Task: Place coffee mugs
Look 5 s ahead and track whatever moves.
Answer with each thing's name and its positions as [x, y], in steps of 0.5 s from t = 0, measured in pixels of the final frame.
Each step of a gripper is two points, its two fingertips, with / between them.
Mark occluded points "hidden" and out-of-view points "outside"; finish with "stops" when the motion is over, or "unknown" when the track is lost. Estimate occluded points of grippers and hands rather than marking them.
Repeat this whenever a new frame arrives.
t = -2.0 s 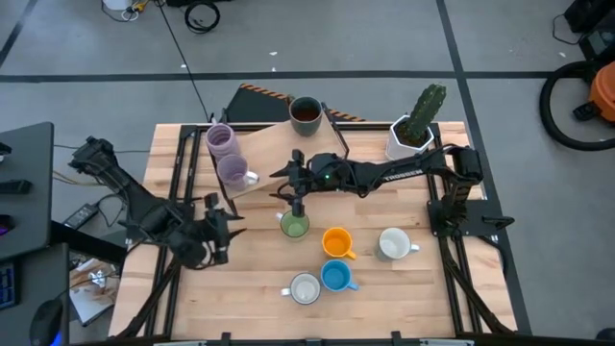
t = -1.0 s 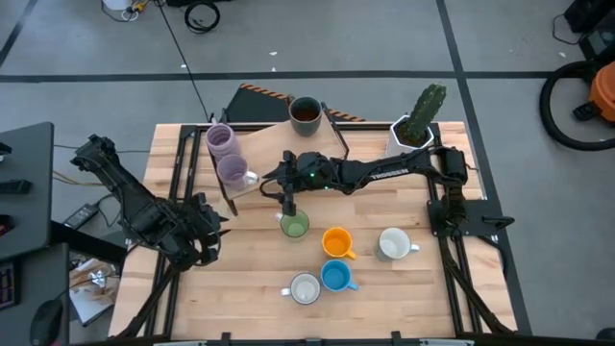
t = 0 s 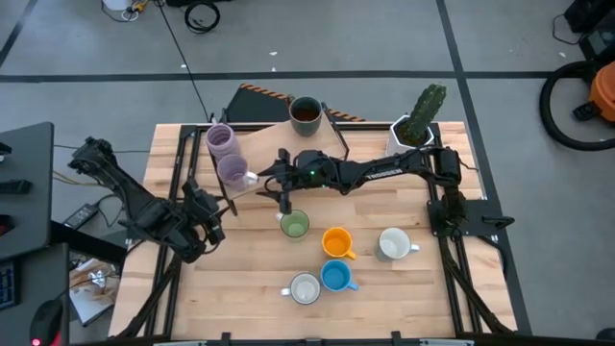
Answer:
robot's left gripper: [226, 198]/[231, 206] [227, 192]/[232, 200] [227, 185]/[232, 192] [227, 189]/[232, 196] [227, 192]/[231, 199] [228, 192]/[232, 200] [229, 193]/[234, 200] [230, 191]/[235, 198] [230, 188]/[235, 196] stops
robot's right gripper: [256, 194]/[256, 177] [255, 197]/[255, 180] [254, 203]/[253, 186] [257, 195]/[257, 178] [255, 180]/[257, 163] [259, 172]/[261, 156] [261, 184]/[262, 168] [256, 187]/[258, 172] [252, 190]/[254, 174] stops

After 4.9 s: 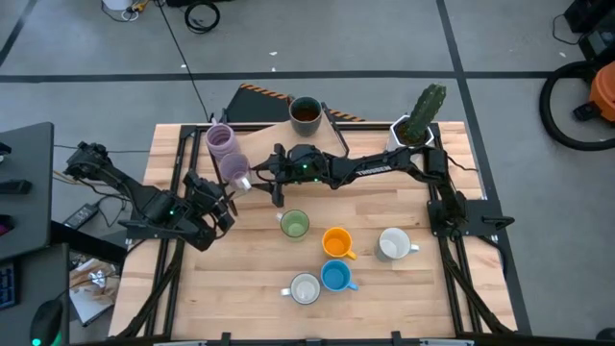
robot's left gripper: [229, 185]/[235, 192] [230, 190]/[236, 197] [230, 190]/[235, 197] [229, 191]/[235, 198] [229, 192]/[234, 199] [229, 192]/[234, 199] [225, 187]/[230, 195] [231, 212]/[235, 220] [231, 222]/[234, 230] stops
robot's right gripper: [251, 186]/[252, 170] [251, 188]/[251, 173] [249, 186]/[250, 170] [248, 189]/[249, 174] [246, 187]/[247, 171] [247, 187]/[248, 172] [249, 186]/[250, 171] [267, 191]/[267, 176] [296, 223]/[292, 208] [319, 229]/[312, 215] [323, 236]/[315, 223]

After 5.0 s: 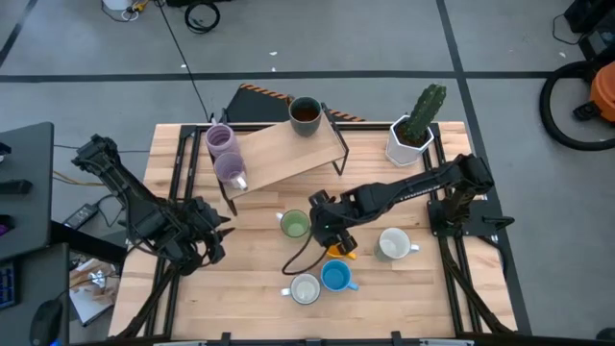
teal and white mug: [394, 245] [394, 245] [394, 245] [394, 245] [394, 245] [390, 235] [386, 226] [381, 216] [351, 198] [319, 184] [298, 167]
robot's left gripper: [231, 220]/[235, 228] [232, 221]/[235, 229] [234, 217]/[237, 226] [235, 219]/[237, 228] [235, 219]/[237, 228] [235, 219]/[237, 228] [236, 220]/[238, 229] [236, 220]/[238, 229] [237, 225]/[239, 234] [243, 234]/[245, 243] [244, 232]/[246, 240]
robot's right gripper: [323, 236]/[315, 223] [341, 239]/[335, 226] [356, 240]/[353, 226] [374, 243]/[381, 230] [380, 252]/[388, 241] [380, 250]/[385, 242] [389, 246]/[389, 244] [388, 226]/[387, 224] [363, 211]/[362, 209] [336, 199]/[335, 197] [313, 179]/[312, 177]

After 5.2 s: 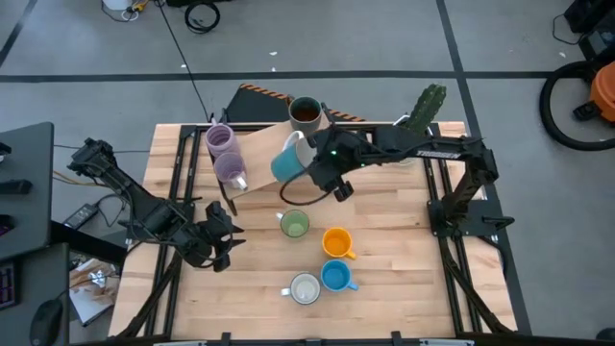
teal and white mug: [292, 159] [287, 154] [287, 149] [290, 145] [292, 142] [293, 143] [290, 142] [288, 141] [287, 141] stops
robot's right gripper: [309, 175]/[308, 172] [301, 171]/[299, 169] [301, 164]/[300, 162] [306, 155]/[304, 153] [312, 151]/[310, 149] [313, 151]/[311, 150] [309, 151]/[307, 149] [305, 148]/[302, 146] [304, 147]/[299, 143] [300, 146]/[294, 141] [297, 145]/[289, 137]

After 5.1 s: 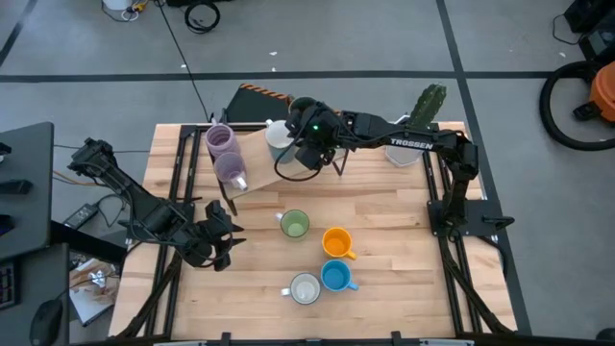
teal and white mug: [282, 141] [280, 141] [280, 141] [280, 141] [277, 139] [274, 136] [273, 133] [273, 129] [273, 127] stops
robot's right gripper: [296, 145]/[287, 137] [294, 147]/[285, 134] [291, 148]/[284, 134] [288, 150]/[282, 134] [284, 152]/[279, 138] [280, 148]/[275, 134] [280, 142]/[276, 128] [280, 139]/[276, 125] stops

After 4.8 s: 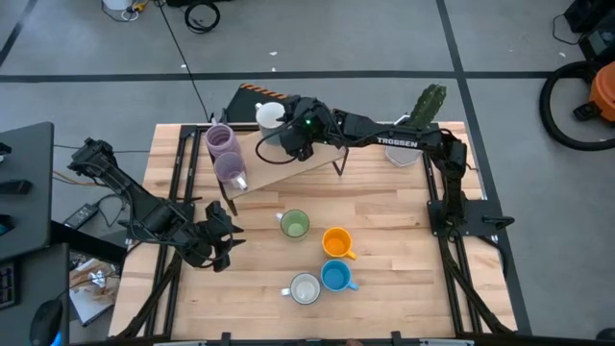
robot's left gripper: [244, 232]/[246, 240] [244, 232]/[245, 240] [242, 232]/[243, 241] [242, 232]/[244, 241] [248, 251]/[248, 260] [265, 261]/[266, 270] [281, 252]/[284, 259] [284, 247]/[288, 255] [294, 237]/[299, 245] [301, 226]/[307, 233] [301, 231]/[307, 238]
robot's right gripper: [280, 134]/[277, 120] [282, 133]/[278, 119] [289, 148]/[285, 133] [313, 201]/[307, 186] [336, 231]/[331, 216] [346, 228]/[343, 213] [342, 214]/[340, 199] stops

